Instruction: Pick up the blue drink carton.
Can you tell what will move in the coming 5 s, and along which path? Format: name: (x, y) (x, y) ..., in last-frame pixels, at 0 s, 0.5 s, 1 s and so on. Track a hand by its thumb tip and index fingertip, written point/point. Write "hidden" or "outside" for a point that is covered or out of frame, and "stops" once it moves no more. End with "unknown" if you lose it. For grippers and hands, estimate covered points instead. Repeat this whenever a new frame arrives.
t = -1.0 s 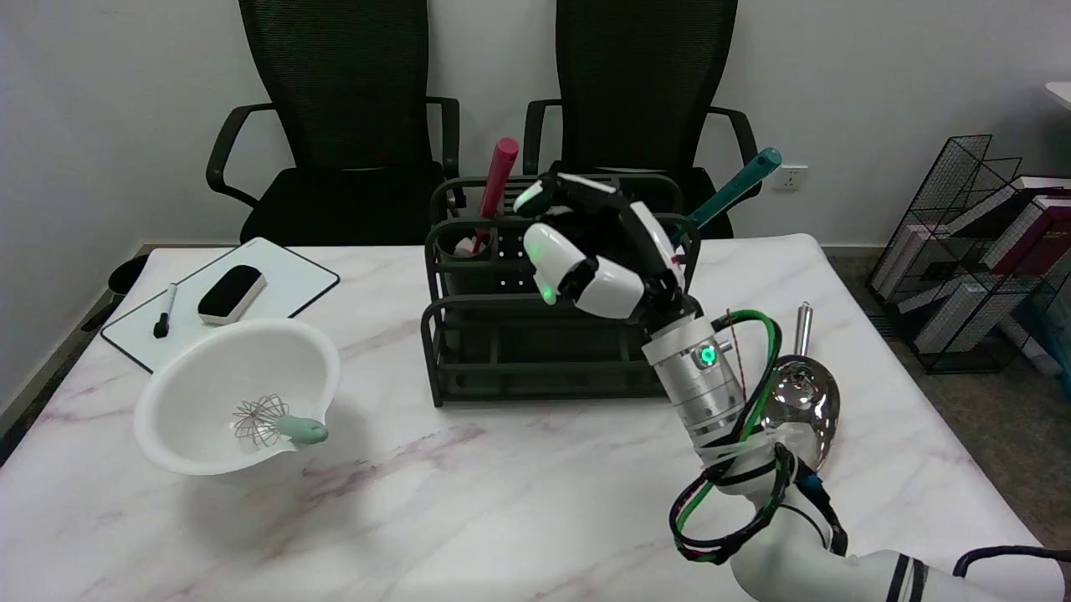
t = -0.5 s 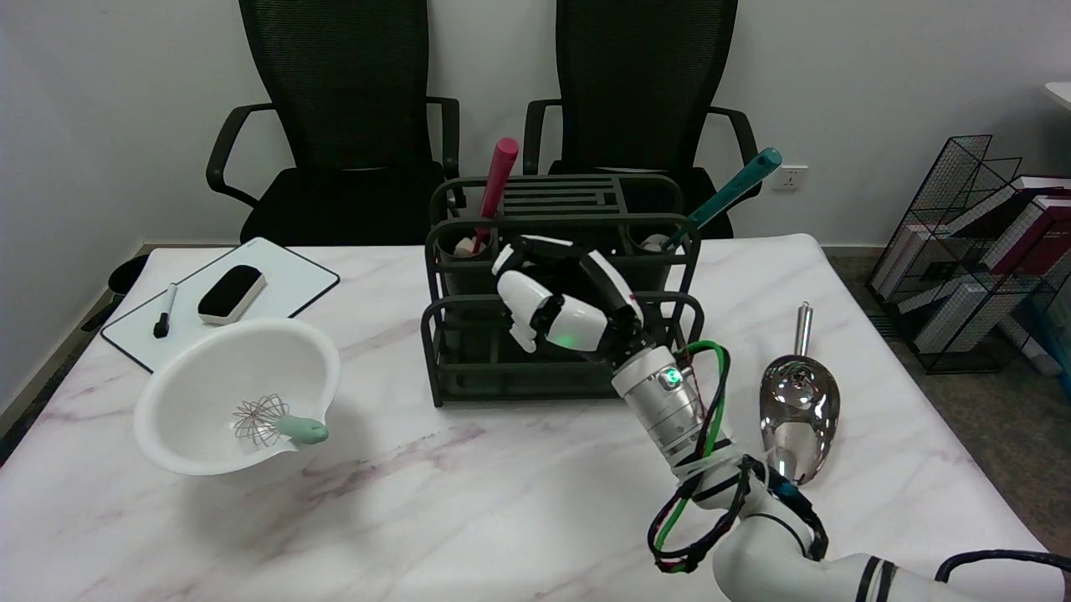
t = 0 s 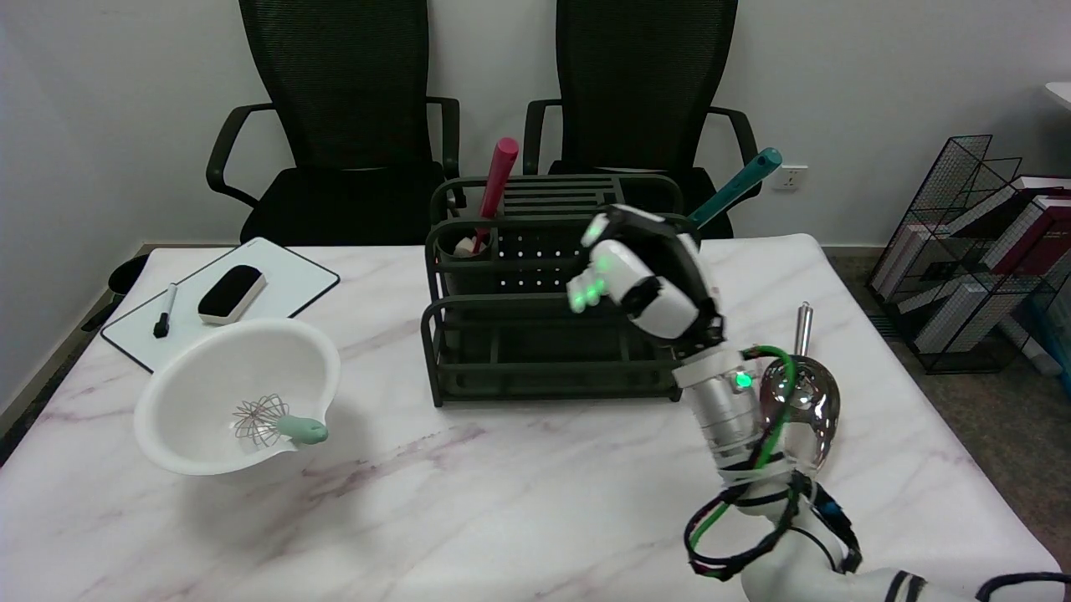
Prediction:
five-fingered robot hand: (599, 251)/(586, 239) (765, 237)/(726, 212) (818, 241)/(797, 214) (820, 237)/(835, 189) (796, 211)/(814, 166) (772, 184)/(780, 144) (749, 163)/(751, 124) (727, 152)/(724, 116) (706, 141)/(698, 109) (701, 132)/(682, 157) (702, 130)/(687, 177)

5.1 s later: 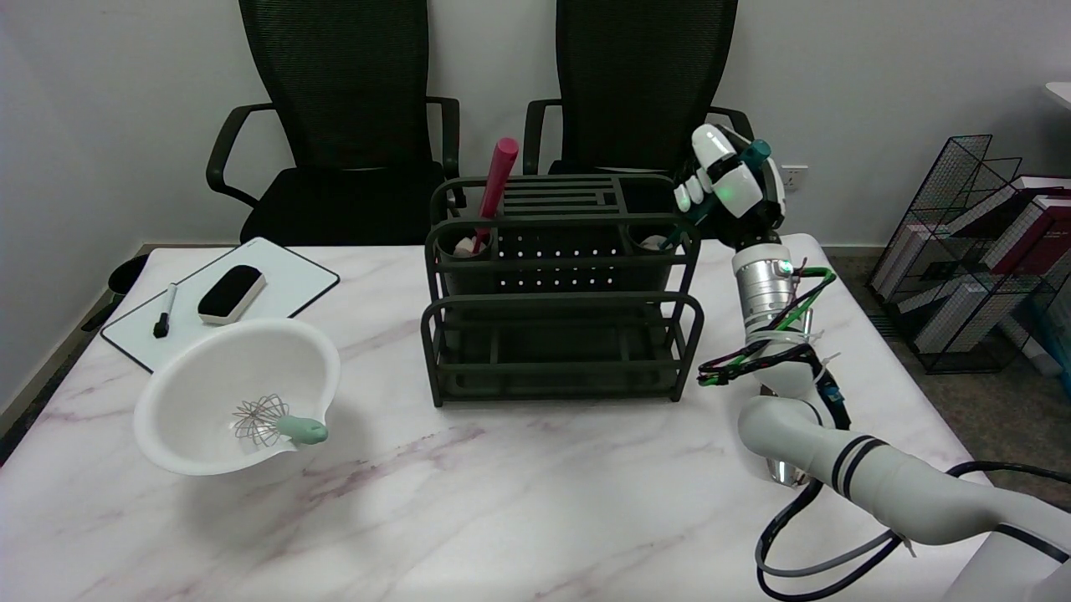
teal-handled sponge brush: (703, 202) (703, 204) (688, 196) (674, 187) (658, 189) (656, 176) (670, 155) (687, 132) (714, 113) (772, 121) (807, 178)
black utensil rack: (561, 291) (561, 291) (548, 292) (535, 292) stops
pink-handled sponge brush: (487, 204) (487, 204) (473, 206) (458, 209) stops
five-fingered robot hand: (703, 130)/(690, 179) (708, 129)/(701, 174) (692, 117)/(685, 161) (676, 104)/(669, 148) (648, 110)/(651, 155) (639, 91)/(647, 137) (656, 62)/(663, 111) (679, 30)/(685, 83) (712, 4)/(716, 60) (778, 12)/(775, 70) (808, 75)/(807, 135)

